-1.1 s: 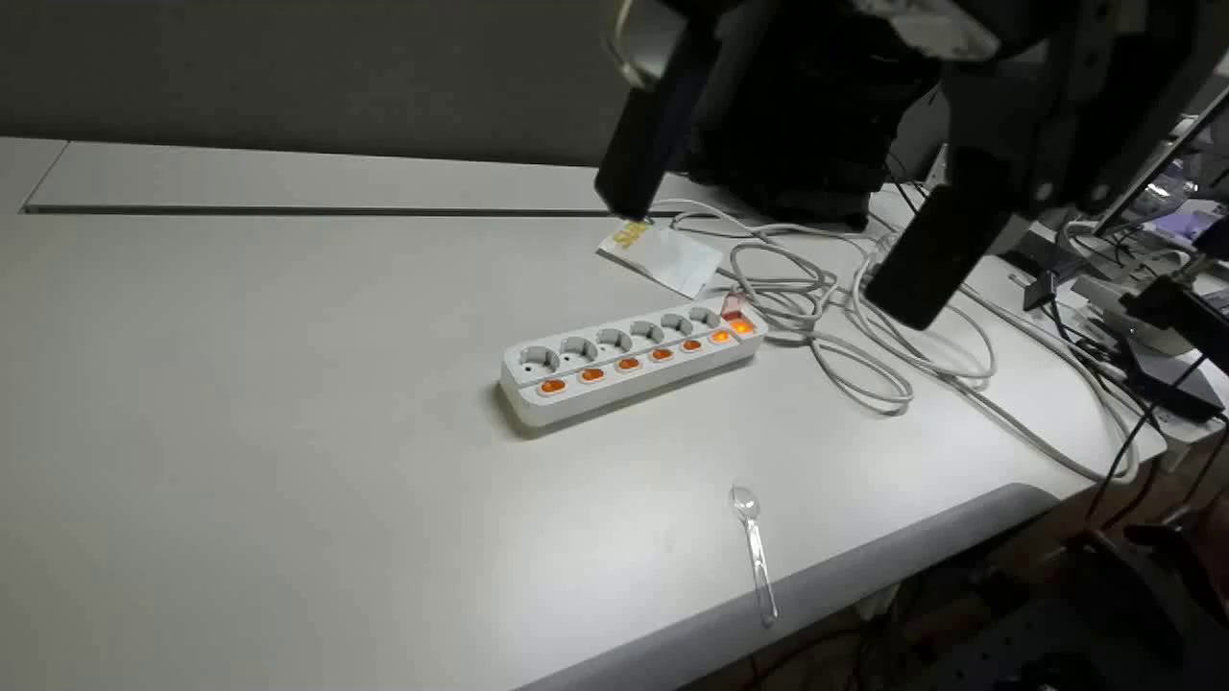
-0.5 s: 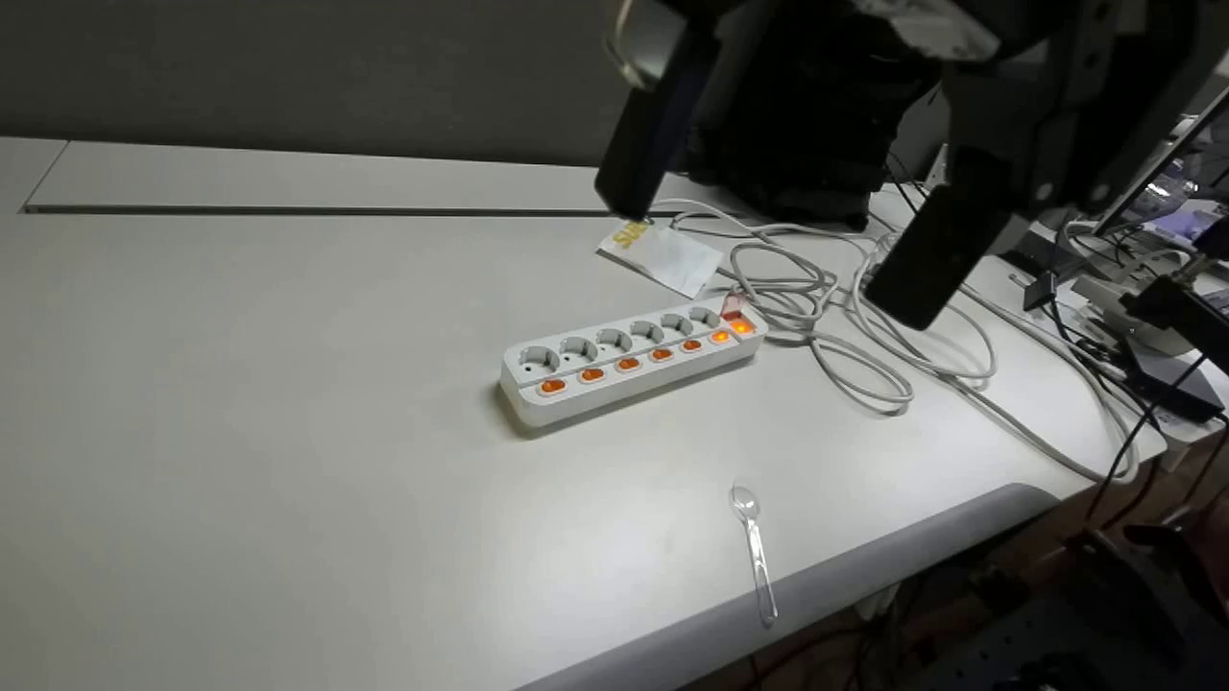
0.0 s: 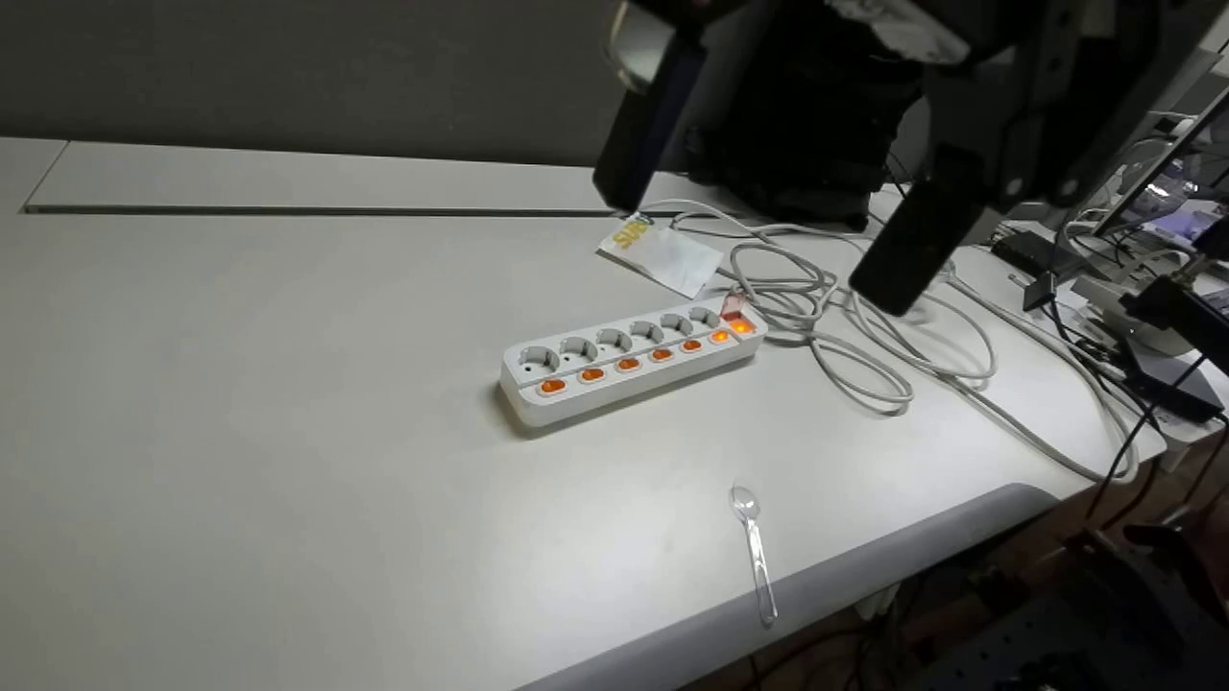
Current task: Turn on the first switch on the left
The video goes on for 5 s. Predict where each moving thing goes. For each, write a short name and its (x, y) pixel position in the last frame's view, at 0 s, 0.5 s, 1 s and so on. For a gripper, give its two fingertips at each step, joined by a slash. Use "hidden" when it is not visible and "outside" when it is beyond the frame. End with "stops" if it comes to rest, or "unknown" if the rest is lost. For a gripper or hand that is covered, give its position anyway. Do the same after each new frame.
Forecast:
gripper: (870, 277)/(634, 179) (754, 266)/(604, 241) (701, 323)/(649, 330) (621, 321)/(620, 322) (622, 326)/(621, 326) (626, 356)/(625, 356) (586, 377)/(585, 377) (553, 386)/(552, 386) (537, 380)/(536, 380) (523, 379)/(522, 379) (524, 379)/(523, 379)

